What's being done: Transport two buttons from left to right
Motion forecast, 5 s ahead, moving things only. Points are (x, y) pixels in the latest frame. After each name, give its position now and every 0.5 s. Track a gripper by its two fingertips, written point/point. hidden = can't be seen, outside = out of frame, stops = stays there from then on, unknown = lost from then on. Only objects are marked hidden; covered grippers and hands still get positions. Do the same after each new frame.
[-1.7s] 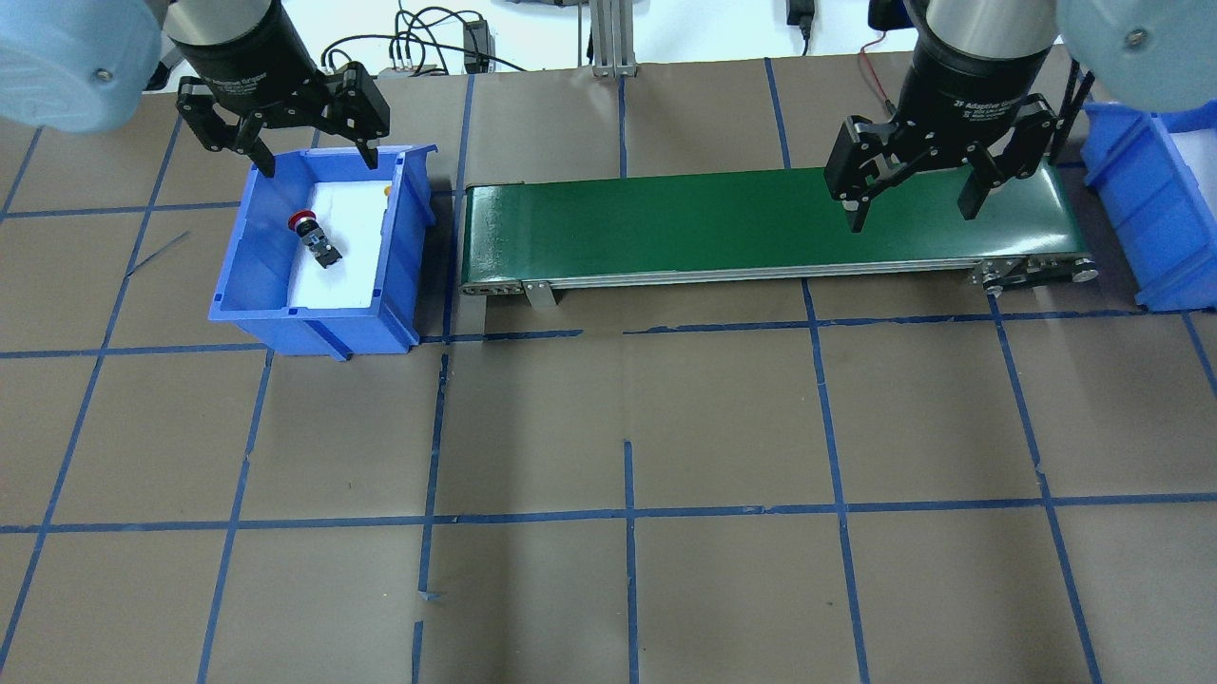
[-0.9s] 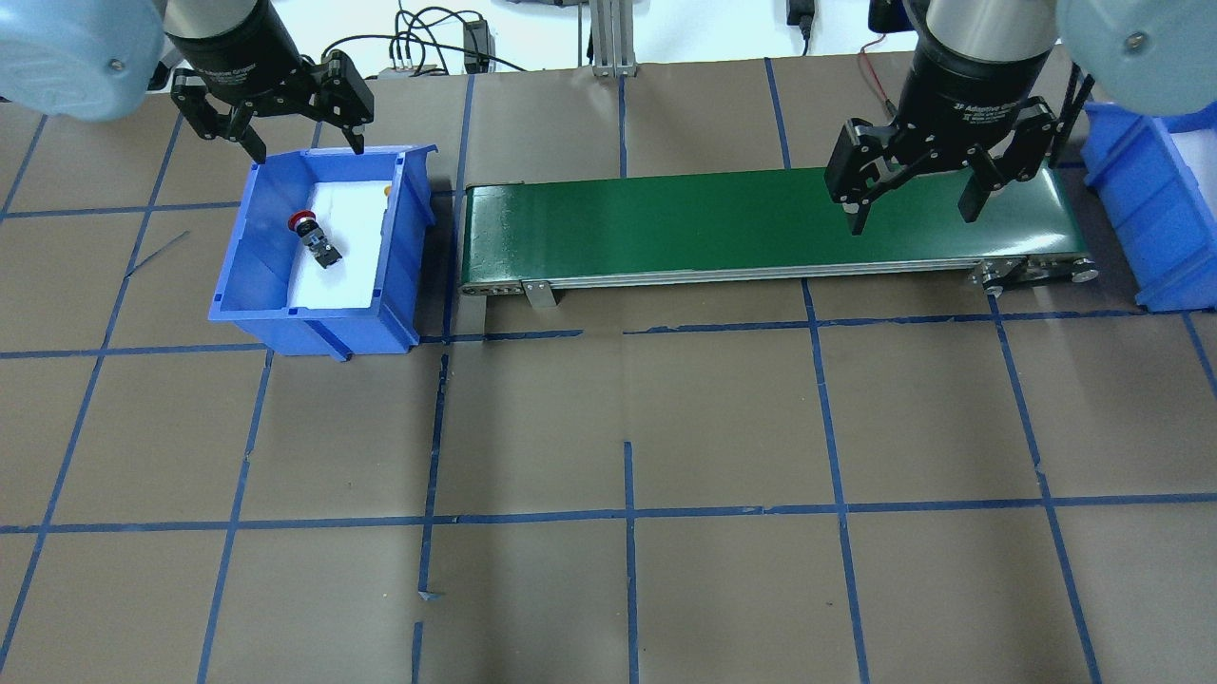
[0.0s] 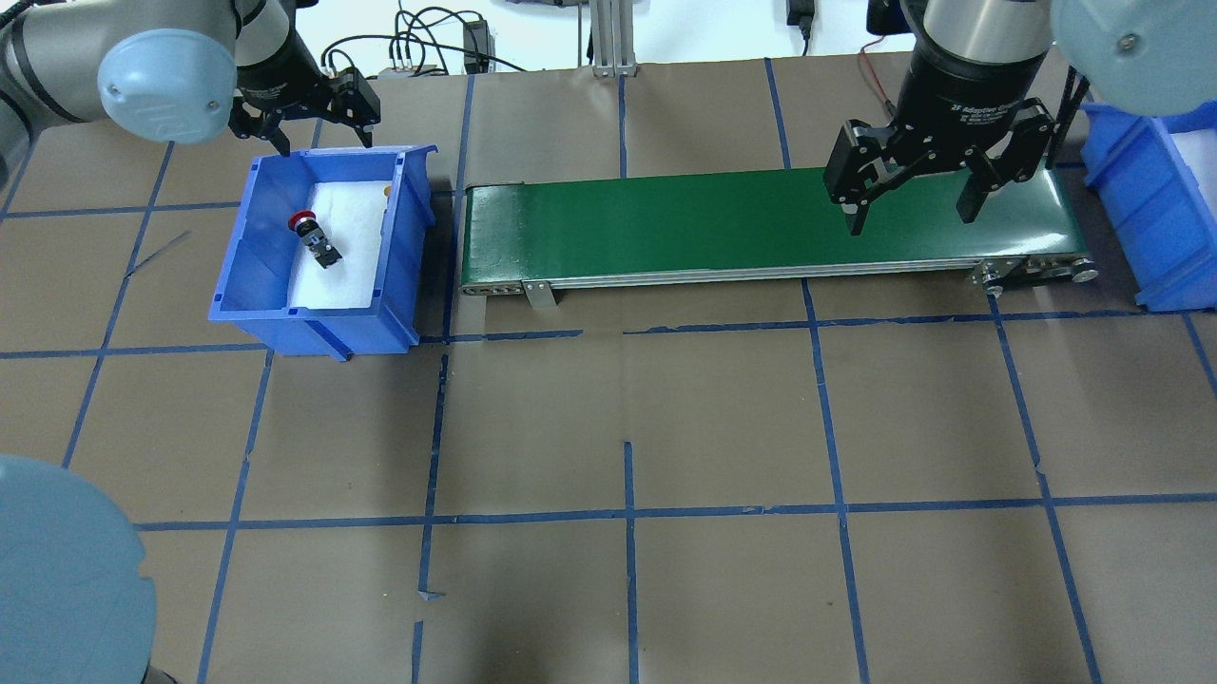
red-capped push button: (316, 239) (316, 239) (316, 239) (316, 239) (316, 239) (316, 239) (316, 239) (316, 239) (316, 239) (316, 239) (306, 188)
robot's left gripper: (285, 155)/(358, 147) (291, 173)/(361, 161) (285, 184)/(354, 162) (299, 215)/(350, 195) (291, 234)/(340, 215) (296, 245)/(345, 227) (300, 255)/(348, 238) (295, 258)/(343, 241) (300, 269)/(347, 252) (309, 268)/(342, 256) (306, 236)/(328, 228)
robot's right gripper: (857, 228)/(961, 217) (854, 223)/(957, 212) (851, 212)/(953, 200) (851, 197)/(956, 185) (844, 192)/(952, 185) (846, 199)/(955, 192) stops

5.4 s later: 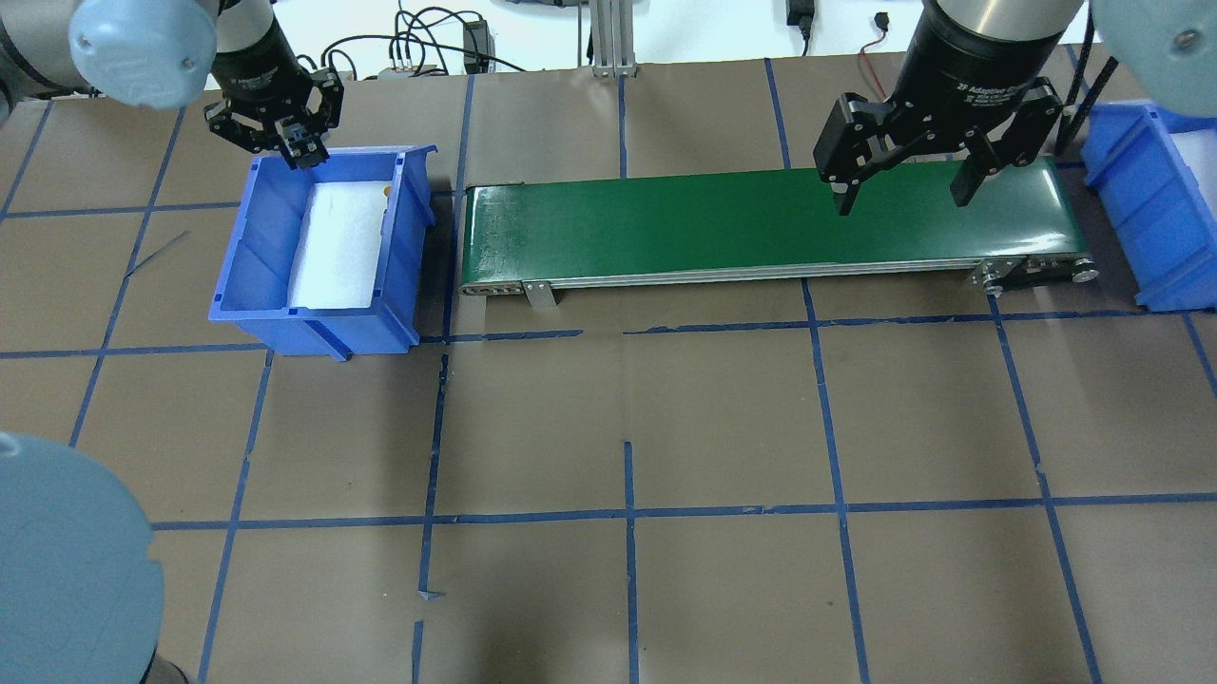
red-capped push button: (297, 137) (374, 112) (469, 137) (511, 170) (529, 195) (541, 215) (551, 214) (561, 213) (570, 212) (579, 212) (589, 211)
robot's left gripper: (297, 168)/(323, 159) (372, 125)/(399, 115) (464, 158)/(489, 148) (504, 190)/(528, 181) (522, 216)/(545, 208) (519, 225)/(553, 212) (457, 190)/(524, 166) (312, 147)/(383, 131) (289, 154)/(359, 142) (288, 150)/(355, 134) (266, 141)/(334, 117)

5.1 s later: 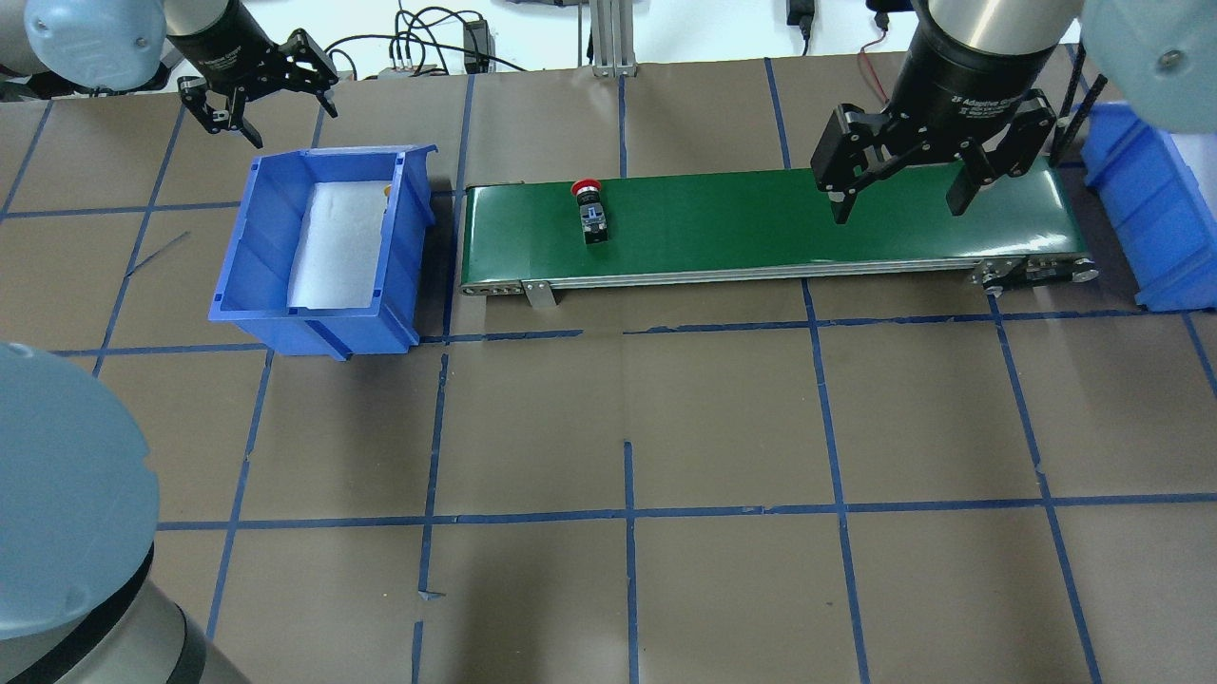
red-capped push button: (591, 211) (602, 210) (613, 209) (623, 209) (632, 209) (644, 209) (654, 209) (665, 208) (682, 201) (769, 186) (943, 163)
robot's left gripper: (263, 142)/(331, 112) (260, 147)/(320, 102) (264, 230)/(320, 180) (254, 269)/(316, 224) (266, 226)/(305, 176) (292, 209)/(311, 158) (314, 216)/(320, 170) (338, 218)/(338, 174) (342, 205)/(347, 157) (353, 206)/(361, 156) (375, 212)/(385, 162)
robot's right gripper: (842, 216)/(948, 209) (842, 215)/(948, 208) (837, 201)/(942, 194) (775, 189)/(868, 179) (683, 203)/(759, 194) (653, 200)/(723, 197) (638, 206)/(706, 205) (641, 218)/(704, 217) (664, 224)/(688, 223) (717, 203)/(741, 200) (894, 176)/(920, 171)

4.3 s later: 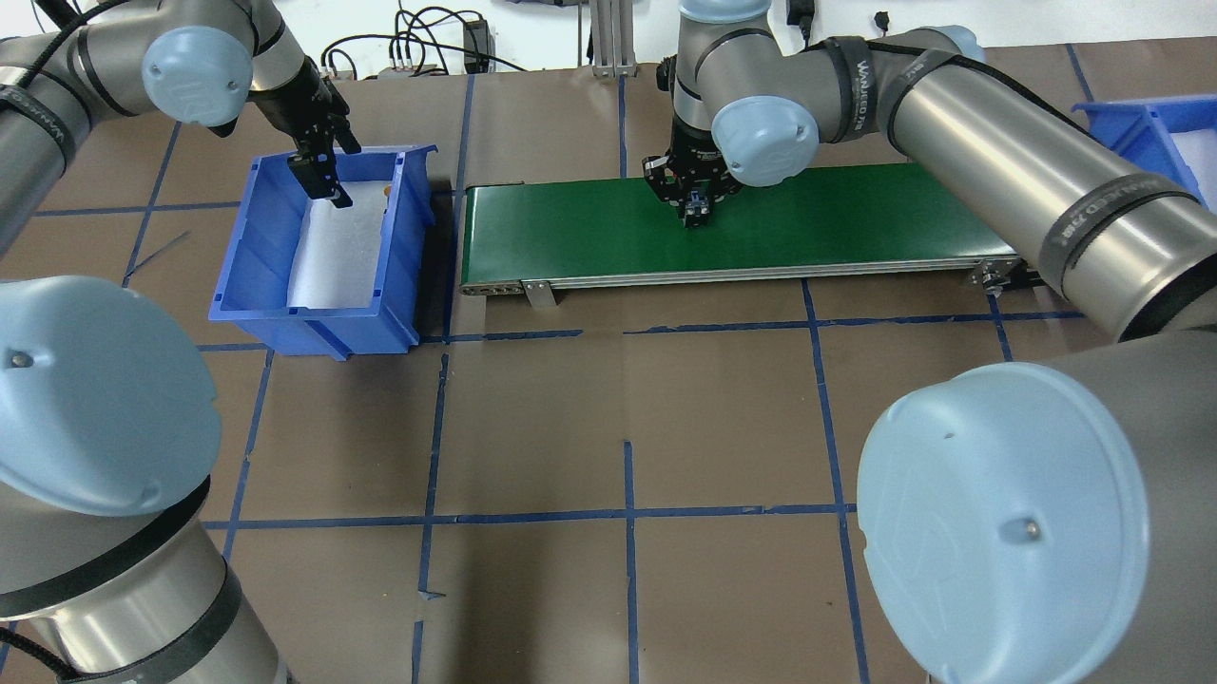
red-capped push button: (694, 196) (868, 173) (1042, 150) (1193, 155) hidden hidden hidden (1215, 192) (1215, 200) stops
yellow-capped push button: (386, 201) (386, 201) (386, 201) (386, 201) (386, 201) (386, 201) (386, 201) (386, 201) hidden (382, 194) (358, 153)
robot's left gripper: (346, 204)/(354, 154) (365, 208)/(374, 159) (382, 218)/(391, 169) (386, 223)/(395, 174) (387, 230)/(396, 182) (390, 235)/(398, 187) (391, 236)/(399, 187) (392, 233)/(400, 185) (397, 230)/(404, 186) (391, 220)/(398, 178) (352, 195)/(359, 150)
robot's right gripper: (681, 215)/(705, 213) (805, 186)/(830, 182) (1017, 175)/(1044, 169) (1206, 191)/outside outside outside outside outside outside outside (1214, 237)/outside

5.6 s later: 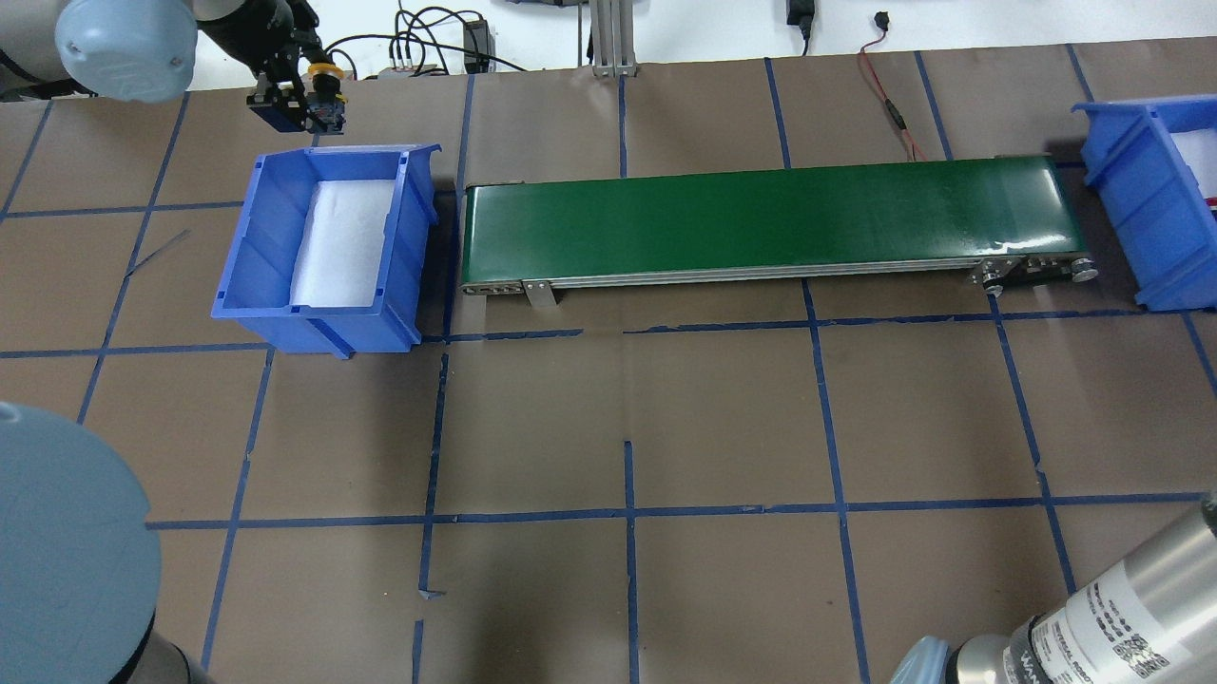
yellow-capped push button: (325, 99) (424, 107) (493, 137) (520, 187) (528, 209) (540, 211) (550, 211) (560, 210) (571, 209) (581, 209) (590, 209)
robot's left gripper: (320, 131)/(327, 75) (424, 136)/(436, 79) (496, 176)/(511, 123) (511, 210)/(527, 160) (512, 219)/(530, 163) (491, 193)/(508, 131) (338, 143)/(371, 79) (214, 163)/(271, 108) (217, 170)/(272, 113) (220, 172)/(273, 114) (230, 178)/(285, 122)
robot's right gripper: outside (1215, 122)/outside (1052, 90)/(1128, 66) (933, 102)/(1020, 91) (907, 97)/(995, 92) (877, 110)/(967, 99) (858, 117)/(946, 106) (771, 139)/(854, 130) (756, 147)/(837, 140) (766, 147)/(847, 140) (769, 149)/(850, 143)

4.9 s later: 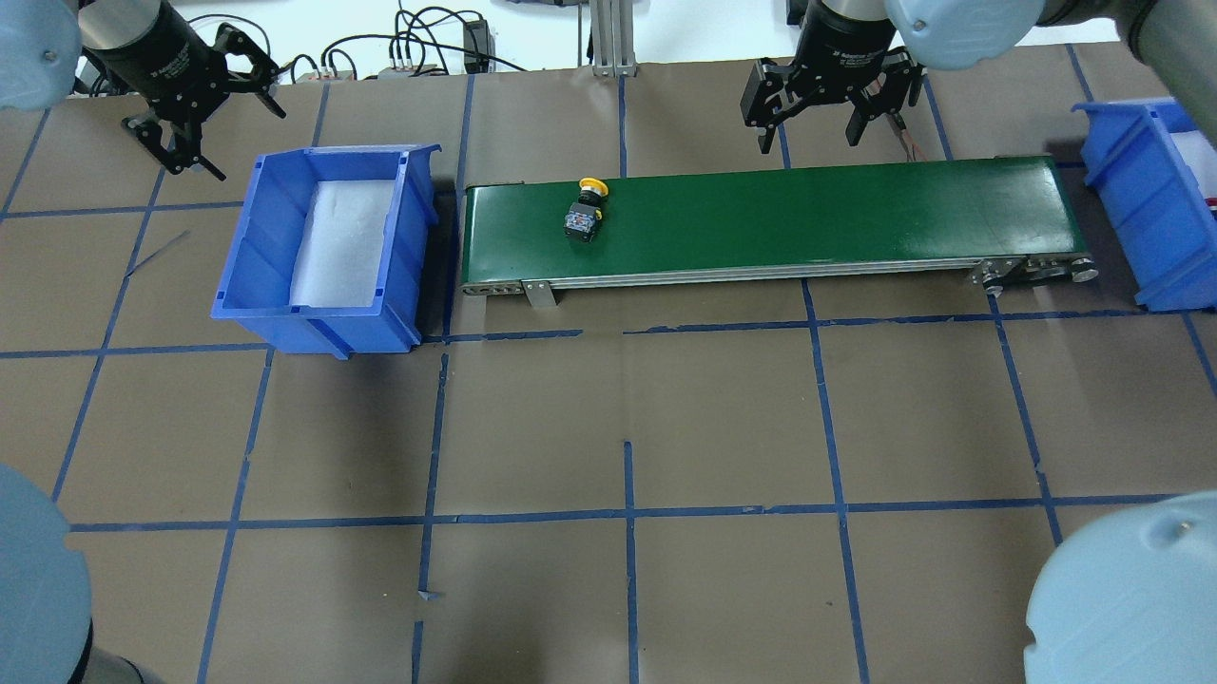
yellow-capped push button: (586, 209) (600, 209) (607, 207) (622, 207) (633, 207) (644, 205) (654, 205) (663, 205) (681, 199) (746, 174) (926, 139)
robot's left gripper: (227, 175)/(281, 118) (234, 194)/(291, 139) (229, 185)/(292, 135) (246, 146)/(317, 107) (254, 115)/(336, 87) (240, 145)/(329, 117) (231, 187)/(325, 160) (234, 195)/(330, 169) (231, 195)/(328, 169) (239, 206)/(333, 181) (240, 199)/(334, 173)
robot's right gripper: (769, 149)/(850, 142) (769, 150)/(850, 143) (768, 150)/(849, 144) (746, 148)/(825, 151) (698, 162)/(769, 176) (663, 187)/(731, 206) (638, 204)/(704, 223) (635, 206)/(698, 223) (654, 215)/(684, 222) (715, 191)/(745, 191) (911, 153)/(945, 151)

